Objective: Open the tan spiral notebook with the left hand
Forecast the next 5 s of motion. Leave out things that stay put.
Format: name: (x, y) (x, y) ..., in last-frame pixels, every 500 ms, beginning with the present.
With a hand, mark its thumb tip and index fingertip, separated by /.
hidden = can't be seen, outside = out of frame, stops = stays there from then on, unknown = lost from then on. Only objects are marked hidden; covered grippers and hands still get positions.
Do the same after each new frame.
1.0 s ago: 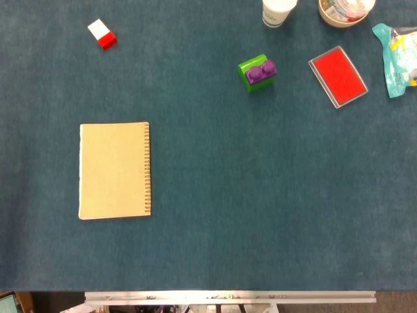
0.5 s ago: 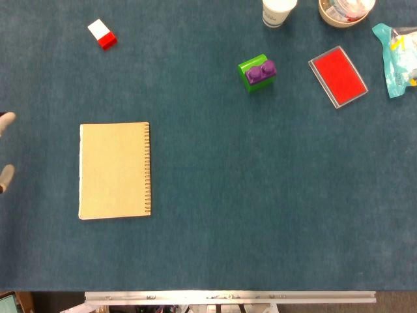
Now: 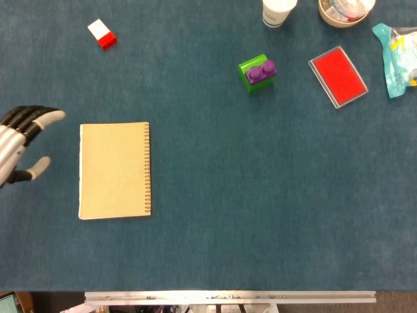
tan spiral notebook: (115, 170) (115, 170) (115, 170) (115, 170) (115, 170) (115, 170) (115, 170) (123, 171) (147, 174) (162, 178) (178, 186)
five-fingered robot hand: (48, 158)/(64, 114) (78, 162)/(104, 132) (85, 163)/(115, 138) (80, 163)/(111, 138) (75, 164)/(104, 140) (79, 166)/(108, 142) (81, 166)/(111, 143) (90, 166)/(121, 143) (113, 169)/(141, 142) (133, 180)/(164, 153) (163, 192)/(180, 182)

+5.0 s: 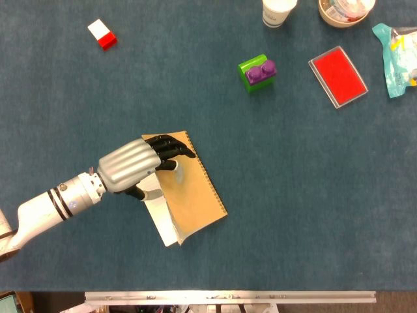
tan spiral notebook: (178, 186) (179, 188) (180, 188) (186, 190) (170, 185) (117, 162) (117, 168) (135, 179) (145, 186) (143, 190) (143, 191)
five-fingered robot hand: (163, 192)/(180, 182) (162, 190)/(164, 188) (167, 194)/(171, 190) (177, 189)/(184, 192) (153, 183)/(161, 184) (98, 155)/(104, 157) (127, 156)/(132, 159) (170, 169)/(175, 174) (197, 182)/(203, 187) (207, 190)/(230, 159) (153, 153)/(178, 107)

